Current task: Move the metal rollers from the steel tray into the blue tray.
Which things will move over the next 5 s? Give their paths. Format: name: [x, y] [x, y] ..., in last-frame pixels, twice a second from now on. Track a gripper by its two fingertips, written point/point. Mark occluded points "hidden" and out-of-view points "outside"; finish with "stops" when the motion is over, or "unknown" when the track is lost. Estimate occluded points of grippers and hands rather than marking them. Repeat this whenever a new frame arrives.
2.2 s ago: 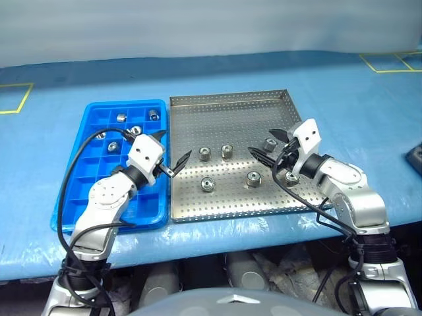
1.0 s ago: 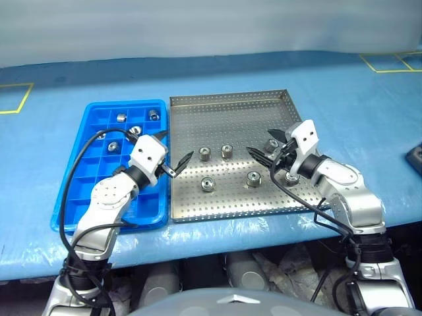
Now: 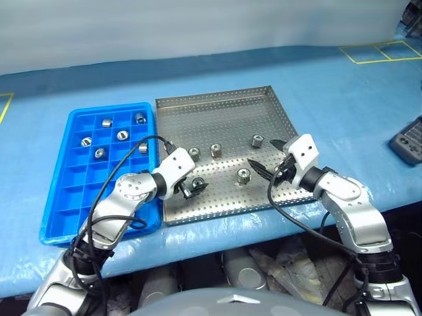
metal roller: [198, 184] [196, 184] [195, 184] [170, 161] [126, 147] [94, 152] [101, 151] hidden hidden [77, 178] [77, 178]
metal roller: [194, 155] [193, 155] [192, 155] [195, 154] [207, 154] [224, 155] [223, 155] [221, 155] [210, 155] [199, 154] [198, 155]
metal roller: [216, 150] [214, 150] [214, 150] [216, 150] [218, 150] hidden hidden [243, 156] [231, 153] [220, 151] [218, 150]
metal roller: [257, 141] [254, 141] [253, 140] [259, 141] [274, 146] [291, 154] [290, 154] [289, 152] [275, 147] [262, 143] [258, 142]
metal roller: [244, 176] [242, 175] [241, 175] [244, 176] [256, 180] [271, 186] [271, 186] [269, 185] [258, 181] [247, 177] [245, 176]
left gripper: [192, 165]/[209, 184] [193, 171]/[206, 186] [194, 179]/[202, 187] [171, 155]/[180, 163] [126, 142]/[137, 147] [89, 149]/[103, 150] [91, 145]/[115, 146] [101, 135]/[140, 137] [143, 138]/[171, 145] [184, 140]/[203, 153] [198, 148]/[210, 158]
right gripper: [247, 159]/[269, 141] [248, 158]/[270, 140] [248, 157]/[270, 140] [235, 163]/[254, 143] [215, 176]/[227, 150] [200, 187]/[207, 157] [202, 184]/[210, 155] [207, 178]/[217, 150] [215, 175]/[228, 149] [224, 172]/[240, 148] [224, 170]/[240, 145]

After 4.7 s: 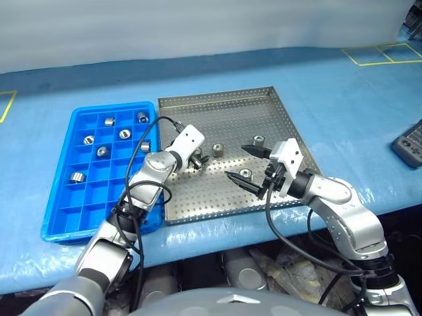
metal roller: [77, 178] [77, 178] [77, 178] [77, 178] [78, 176] [100, 163] [111, 157] [115, 155] [118, 153] [101, 162] [79, 177]
metal roller: [196, 154] [199, 156] [198, 156] [194, 155] [167, 140] [104, 173] [93, 190] [85, 190] hidden [90, 200] [75, 215]
metal roller: [218, 150] [218, 150] [218, 150] [218, 150] [219, 150] [237, 153] hidden hidden hidden [235, 153] [220, 152]
metal roller: [258, 142] [258, 142] [260, 142] [260, 142] [260, 142] [280, 149] [293, 154] [298, 157] [298, 157] [283, 150] [262, 142]
metal roller: [245, 176] [245, 176] [245, 176] [245, 176] [246, 176] hidden [273, 189] [273, 189] [275, 189] [264, 184] [247, 177]
left gripper: [193, 143]/[210, 156] [200, 152]/[211, 159] [199, 151]/[208, 159] [196, 150]/[205, 157] [171, 135]/[182, 140] [105, 167]/[121, 172] [92, 184]/[109, 187] [84, 186]/[101, 188] [95, 157]/[132, 159] [180, 133]/[207, 147] [206, 136]/[225, 153]
right gripper: [224, 171]/[241, 147] [224, 170]/[240, 144] [229, 182]/[243, 160] [229, 181]/[244, 159] [222, 180]/[235, 157] [208, 183]/[218, 156] [199, 182]/[207, 153] [197, 180]/[205, 150] [202, 174]/[212, 146] [229, 174]/[244, 150] [238, 174]/[256, 151]

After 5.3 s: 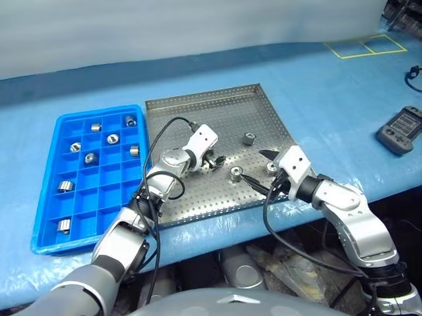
metal roller: [66, 186] [64, 188] [64, 188] [63, 189] hidden hidden hidden [87, 171] [81, 175] [72, 182] [69, 184]
metal roller: [64, 226] [63, 228] [63, 228] [62, 229] hidden hidden hidden [83, 208] [78, 213] [70, 222] [68, 224]
metal roller: [209, 151] [207, 149] [205, 148] [188, 135] [129, 152] [113, 168] [117, 179] hidden hidden [90, 199] [91, 198]
metal roller: [249, 138] [247, 138] [247, 138] [247, 138] [263, 142] [277, 147] [282, 149] [275, 146] [264, 142] [256, 139] [255, 138]
metal roller: [236, 174] [235, 173] [235, 173] [235, 173] [248, 176] [258, 181] [263, 183] [257, 180] [249, 177] [242, 175] [240, 174]
metal roller: [272, 169] [270, 167] [270, 167] hidden hidden hidden hidden [290, 178] [286, 175] [278, 170] [276, 169]
left gripper: [210, 142]/[226, 157] [209, 143]/[220, 153] [207, 143]/[216, 150] [192, 130]/[201, 136] [130, 148]/[142, 154] [114, 163]/[127, 167] [108, 162]/[133, 167] [164, 148]/[188, 166] [204, 140]/[223, 167] stops
right gripper: [239, 174]/[258, 151] [236, 173]/[254, 150] [234, 172]/[253, 149] [231, 173]/[248, 149] [217, 175]/[231, 150] [212, 176]/[224, 150] [212, 174]/[224, 148] [235, 164]/[252, 142] [248, 152]/[266, 135] [244, 143]/[259, 129] [245, 139]/[256, 129]

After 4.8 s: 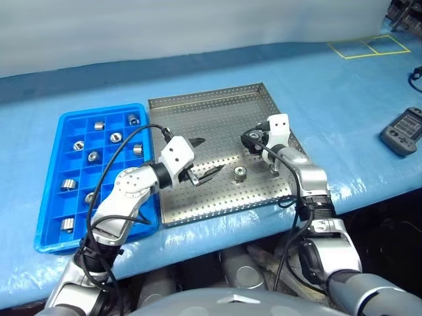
metal roller: [69, 184] [69, 184] hidden [105, 159] [111, 155] [111, 155] [101, 161] [92, 167] [85, 171] [84, 172] [96, 165]
metal roller: [67, 224] [68, 224] hidden [97, 195] hidden hidden hidden [84, 205] [80, 208] [79, 210] [89, 201]
metal roller: [91, 198] [92, 197] hidden [123, 177] [127, 173] [127, 173] [119, 178] [110, 183] [105, 186] [104, 188] [115, 181]
metal roller: [254, 138] [257, 138] [212, 149] [166, 144] [142, 159] [152, 149] [144, 156] [136, 163] [131, 166] [131, 167] [141, 163]
metal roller: [240, 174] [241, 174] [245, 176] hidden [272, 189] [272, 189] [264, 185] [256, 181] [252, 177] [253, 173] [204, 177]
metal roller: [276, 169] [276, 169] hidden [309, 188] [314, 194] [314, 194] hidden hidden hidden hidden hidden
left gripper: [205, 140]/[225, 165] [199, 139]/[219, 165] [136, 124]/[166, 147] [104, 171]/[138, 185] [123, 169]/[154, 184] [129, 167]/[159, 182] [163, 157]/[189, 176] [197, 147]/[219, 170] [200, 147]/[221, 169] [194, 149]/[215, 170] [149, 175]/[176, 193]
right gripper: [244, 140]/[256, 128] [247, 139]/[256, 130] [201, 156]/[210, 142] [158, 153]/[163, 136] [136, 168]/[142, 152] [144, 157]/[151, 142] [187, 165]/[197, 150] [230, 174]/[243, 158] [242, 178]/[253, 165] [245, 177]/[254, 167] [199, 184]/[205, 170]

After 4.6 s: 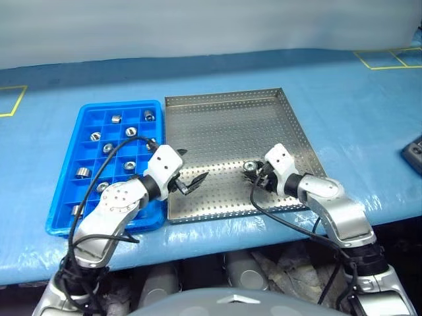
metal roller: [83, 173] [100, 163] [114, 154] [117, 152] [111, 156] [95, 166] [79, 176] [70, 183] [68, 184] hidden [119, 151]
metal roller: [78, 211] [92, 199] [104, 188] [106, 186] hidden [88, 202] [75, 214] [68, 222] [66, 223] hidden [109, 186]
metal roller: [103, 188] [118, 179] [130, 172] [132, 171] [127, 174] [113, 182] [100, 191] [92, 196] [91, 197] hidden [135, 170]
metal roller: [129, 167] [144, 161] [157, 156] [159, 155] [160, 155] hidden hidden [118, 173] [117, 174] [143, 162] [162, 155]
metal roller: [250, 168] [193, 179] [146, 188] [143, 192] [147, 198] hidden hidden hidden hidden [134, 208] [149, 198]
metal roller: hidden hidden [316, 195] [318, 197] [313, 194] [298, 185] [285, 175] [273, 166] [255, 151] [186, 156] [169, 166]
left gripper: [187, 151]/[209, 172] [140, 181]/[168, 198] [103, 205]/[135, 217] [110, 193]/[142, 206] [144, 168]/[173, 186] [184, 152]/[208, 173] [189, 154]/[211, 176] [188, 154]/[210, 176] [173, 153]/[196, 172] [115, 168]/[147, 183] [103, 181]/[138, 192]
right gripper: [243, 172]/[251, 162] [188, 187]/[193, 172] [142, 198]/[145, 180] [142, 186]/[146, 166] [188, 166]/[197, 147] [253, 163]/[267, 151] [264, 170]/[275, 159] [266, 170]/[276, 161] [249, 154]/[258, 146] [182, 161]/[189, 150] [165, 171]/[172, 156]

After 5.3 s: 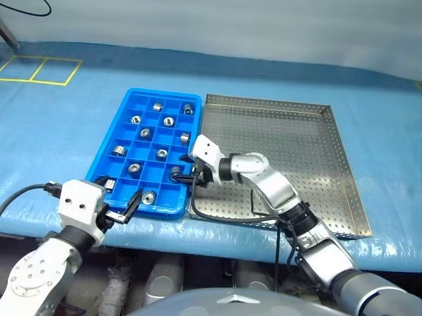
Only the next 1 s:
metal roller: [119, 151] [106, 159] [92, 166]
metal roller: [109, 186] [97, 195] [85, 203]
metal roller: [134, 170] [123, 176] [111, 182]
metal roller: [148, 197] [139, 204] [130, 211]
left gripper: [109, 176]/[142, 188] [137, 158]/[167, 173] [166, 140]/[191, 158]
right gripper: [171, 178]/[179, 158] [205, 165]/[220, 147] [240, 153]/[260, 136]

